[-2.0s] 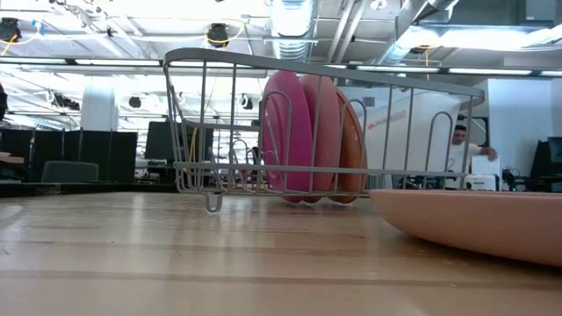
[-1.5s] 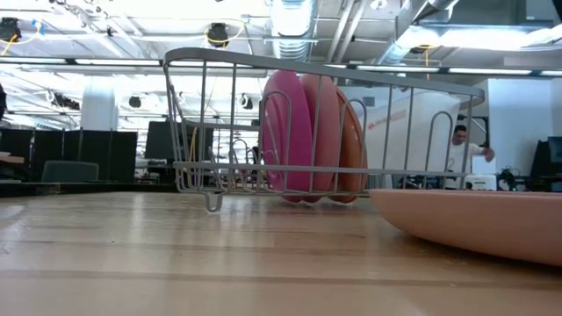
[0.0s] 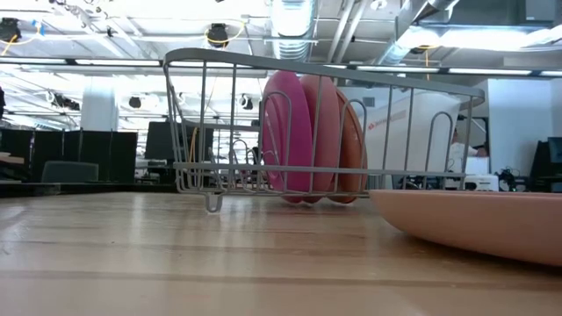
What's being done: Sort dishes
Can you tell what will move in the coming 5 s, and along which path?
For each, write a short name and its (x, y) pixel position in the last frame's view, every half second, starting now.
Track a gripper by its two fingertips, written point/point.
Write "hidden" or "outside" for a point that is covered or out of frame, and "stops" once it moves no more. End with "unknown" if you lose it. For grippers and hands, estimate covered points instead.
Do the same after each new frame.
gray wire dish rack: (321, 130) (321, 130) (321, 130) (321, 130) (320, 130) (308, 132) (312, 134) (312, 134) (314, 134) stops
light pink plate: hidden hidden hidden hidden hidden hidden (344, 2) (280, 9) (259, 23) (238, 37) (217, 51)
robot's left gripper: outside (196, 33)/(216, 27) (170, 48)/(191, 46) (162, 106)/(190, 106) (169, 135)/(190, 134) (173, 139)/(184, 139) (195, 137)/(204, 136) (187, 91)/(194, 91) (150, 64)/(158, 62) (156, 108)/(168, 100) (184, 132)/(194, 125)
robot's right gripper: outside outside outside outside outside outside outside outside outside (221, 8)/(221, 8) (220, 16)/(220, 16)

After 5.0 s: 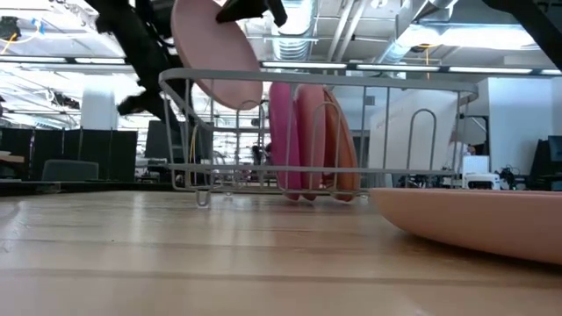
light pink plate: (217, 51) (211, 34) (210, 22) (215, 26) (221, 32) (227, 39) (226, 35) (224, 32) (226, 32) (255, 4) (250, 0)
robot's left gripper: (184, 132)/(194, 125) (178, 101)/(187, 94) outside outside (201, 5)/outside (217, 23)/(222, 19) (214, 22)/(215, 22) (214, 22)/(214, 22) (215, 18)/(216, 17) (223, 6)/(224, 6) (228, 8)/(229, 7)
robot's right gripper: (220, 16)/(220, 16) (220, 3)/(220, 2) outside (240, 19)/(240, 19) (244, 25)/(244, 25) (248, 32)/(248, 32) (249, 33)/(250, 33) (250, 19)/(253, 22) outside outside outside

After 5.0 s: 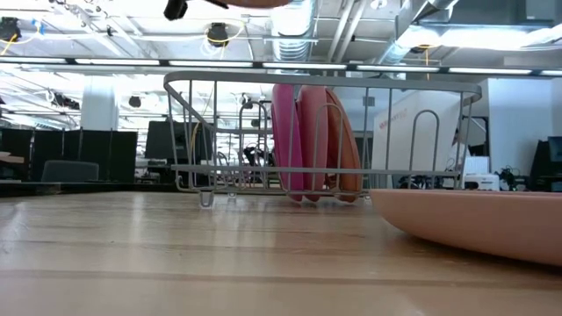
light pink plate: (250, 0) (233, 1) (232, 5) (231, 5) (237, 10) (245, 15) (245, 19) (241, 18) (231, 30) (220, 54) (231, 63)
robot's left gripper: (228, 8)/(229, 7) (227, 21)/(228, 20) (226, 34)/(226, 33) (226, 34)/(226, 33) (226, 34)/(226, 33) (230, 37)/(232, 30) (237, 56)/(243, 45) (208, 81)/(215, 74) (203, 83)/(210, 77) (199, 82)/(205, 75) (190, 100)/(196, 94)
robot's right gripper: outside outside outside outside outside outside outside outside outside outside (218, 19)/(218, 19)

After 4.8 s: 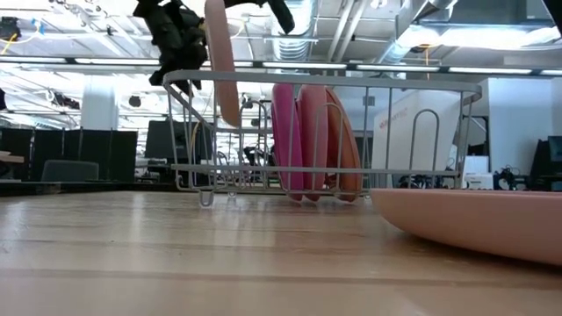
light pink plate: (222, 61) (245, 66) (286, 18) (376, 13) (327, 16) (258, 17) (244, 42) (246, 68) (245, 85) (243, 94) (250, 106)
robot's left gripper: (192, 96)/(199, 89) (191, 100)/(197, 93) (192, 100)/(198, 93) (198, 100)/(206, 93) (199, 100)/(206, 94) (202, 102)/(209, 97) (203, 109)/(210, 103) (205, 108)/(212, 100) (209, 109)/(216, 101) (201, 122)/(208, 115) (203, 121)/(210, 114)
robot's right gripper: (214, 9)/(214, 9) (228, 15)/(228, 15) outside outside outside outside outside (247, 13)/(247, 13) (240, 32)/(240, 32) (242, 34)/(242, 34) (248, 52)/(248, 52)

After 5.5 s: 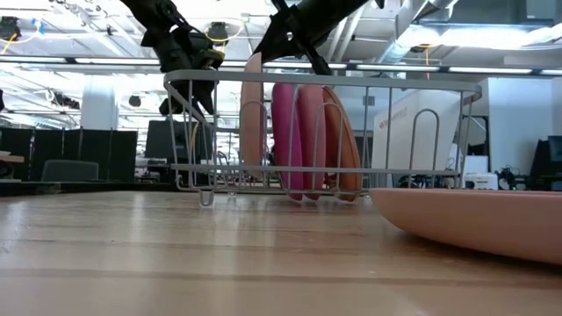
light pink plate: (252, 115) (255, 122) (256, 138) (252, 140) stops
robot's left gripper: (204, 121)/(211, 114) (206, 121)/(213, 113) (206, 121)/(213, 113) (204, 119)/(211, 112) (197, 94)/(204, 87) (210, 22)/(213, 12) outside outside outside stops
robot's right gripper: (254, 64)/(254, 64) (256, 67)/(258, 71) (255, 65)/(259, 71) (258, 53)/(261, 60) outside/(322, 2) outside outside outside outside outside outside

